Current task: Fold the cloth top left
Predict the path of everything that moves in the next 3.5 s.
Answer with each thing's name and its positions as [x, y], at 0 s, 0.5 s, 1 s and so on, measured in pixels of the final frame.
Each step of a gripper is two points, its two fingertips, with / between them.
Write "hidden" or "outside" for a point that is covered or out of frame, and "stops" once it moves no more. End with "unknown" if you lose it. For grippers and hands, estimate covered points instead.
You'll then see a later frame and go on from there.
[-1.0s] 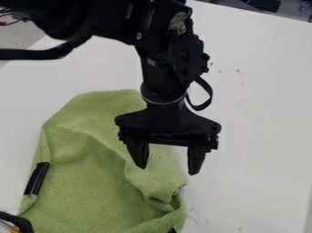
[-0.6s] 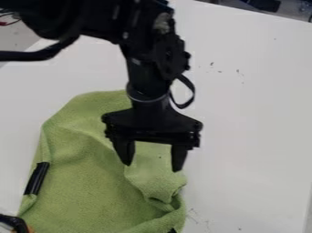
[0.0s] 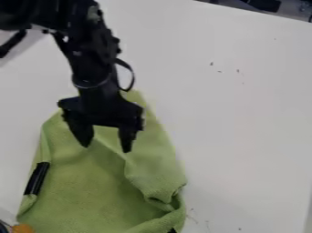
green cloth: [103, 168] [103, 167] [100, 166] [95, 164] [82, 164] [82, 164] [82, 164] [80, 160]
black robot gripper: [86, 147]/[126, 153] [46, 182]/[86, 184] [47, 187]/[85, 188] [41, 185]/[77, 185] [7, 155]/[45, 157] [13, 145]/[50, 149] [60, 129]/[93, 136] [84, 118]/[112, 126]

